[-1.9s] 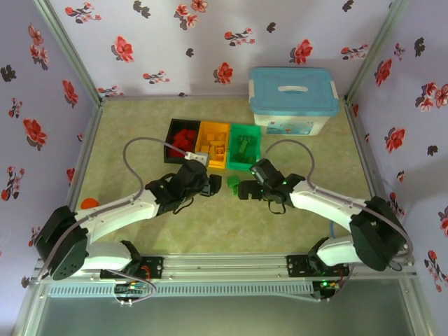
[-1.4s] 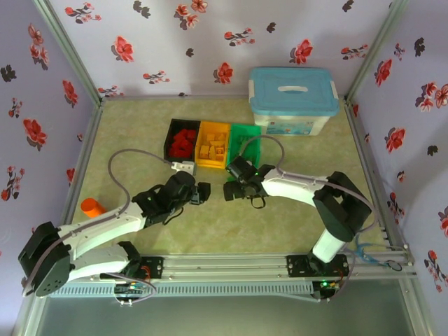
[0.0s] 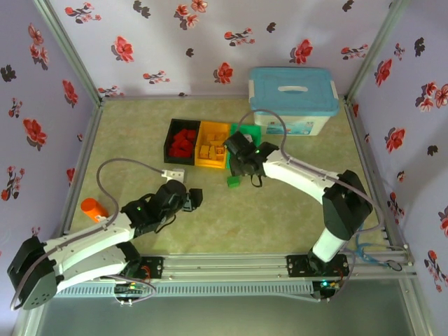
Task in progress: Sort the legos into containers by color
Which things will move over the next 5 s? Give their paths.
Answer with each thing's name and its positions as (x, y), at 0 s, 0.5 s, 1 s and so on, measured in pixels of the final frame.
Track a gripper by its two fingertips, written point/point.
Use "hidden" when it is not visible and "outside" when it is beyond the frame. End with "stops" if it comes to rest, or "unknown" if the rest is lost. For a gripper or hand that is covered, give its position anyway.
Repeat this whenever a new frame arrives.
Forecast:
square green lego brick: (233, 181) (233, 181) (233, 181) (233, 181) (233, 181) hidden hidden hidden (244, 147) stops
robot's left gripper: (182, 189)/(199, 190) (179, 195)/(195, 196) (178, 196)/(195, 196) (179, 197)/(195, 198) (179, 197)/(196, 198) (185, 197)/(202, 199) (189, 198)/(205, 201) (190, 196)/(206, 200) (190, 196)/(206, 200) (188, 196)/(204, 200) (185, 192)/(203, 196)
robot's right gripper: (238, 167)/(252, 164) (243, 145)/(257, 143) (238, 147)/(261, 143) (236, 153)/(258, 149) (228, 171)/(245, 167) (225, 185)/(239, 181) (227, 180)/(237, 178) (230, 162)/(240, 159) (238, 141)/(250, 140) (238, 137)/(250, 136) (238, 134)/(258, 133)

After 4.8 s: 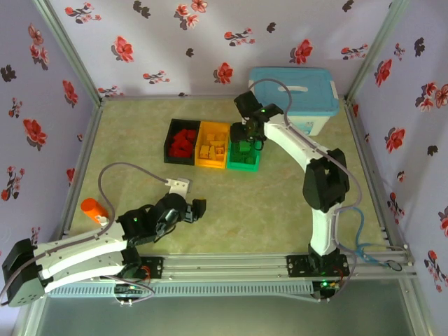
robot's left gripper: (186, 195)/(203, 199) (180, 186)/(200, 191) (166, 171)/(190, 175) (143, 164)/(170, 165) (130, 169)/(160, 168) (123, 172)/(151, 170) (118, 180)/(145, 178) (117, 181)/(143, 178) (120, 174)/(145, 171) (118, 165)/(144, 161) (113, 166)/(139, 159)
robot's right gripper: (237, 137)/(254, 136) (245, 134)/(268, 133) (271, 137)/(300, 136) (299, 152)/(329, 154) (318, 160)/(348, 170) (319, 172)/(348, 182) (315, 180)/(342, 189) (324, 177)/(350, 189) (325, 172)/(349, 187) (320, 158)/(342, 170) (321, 159)/(343, 171)

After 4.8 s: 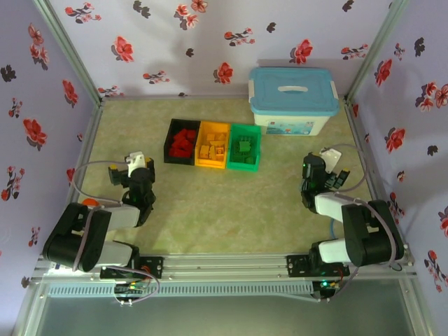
robot's right gripper: (320, 156)/(343, 168) (313, 157)/(337, 167) (306, 159)/(331, 165) (311, 150)/(334, 158) stops

